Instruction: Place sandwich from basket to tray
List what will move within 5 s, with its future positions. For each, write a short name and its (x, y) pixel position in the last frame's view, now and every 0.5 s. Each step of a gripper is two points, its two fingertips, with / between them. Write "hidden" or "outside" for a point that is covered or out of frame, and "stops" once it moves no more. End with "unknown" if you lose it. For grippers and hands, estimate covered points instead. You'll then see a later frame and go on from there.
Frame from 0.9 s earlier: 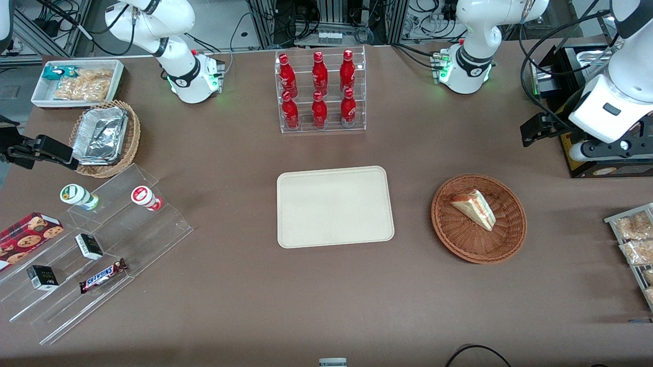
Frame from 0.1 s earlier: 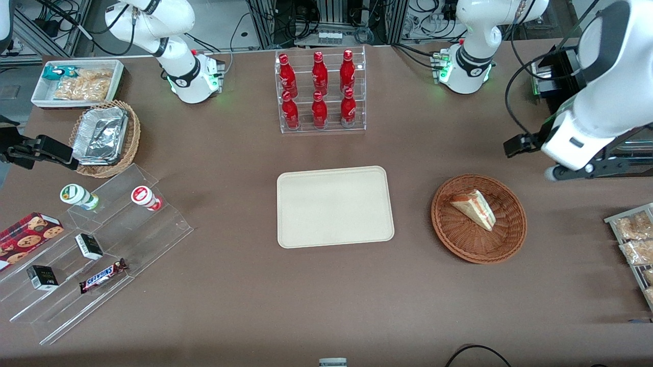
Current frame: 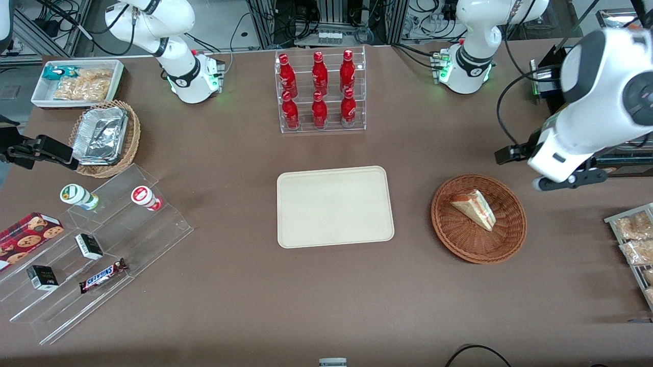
triangular sandwich: (474, 209) (474, 209) (474, 209) (474, 209) (474, 209) (462, 211) (435, 215) (390, 214) (358, 210) (341, 208) (337, 205)
gripper: (501, 161)/(538, 154) (477, 189)/(503, 174) (470, 201)/(490, 182) (464, 212)/(482, 192) (461, 212)/(474, 196) (466, 211)/(472, 205) (440, 206)/(445, 204) (382, 194)/(387, 194) (351, 196)/(356, 195) (337, 192)/(342, 192) (327, 189)/(343, 188)

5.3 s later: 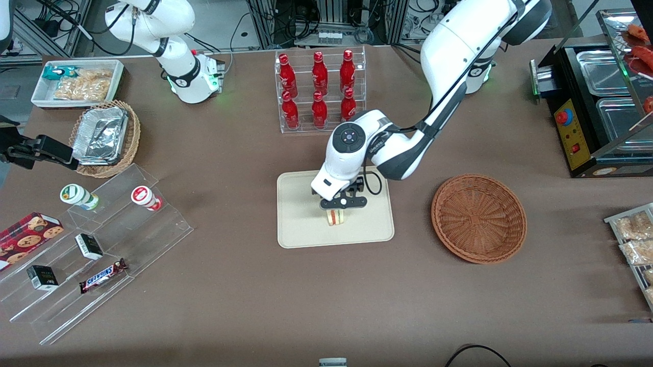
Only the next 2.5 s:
gripper: (323, 196)/(350, 194) (342, 208)/(372, 203) (423, 197)/(457, 189) (495, 166)/(533, 162) (523, 130)/(566, 127) (525, 128)/(569, 125)

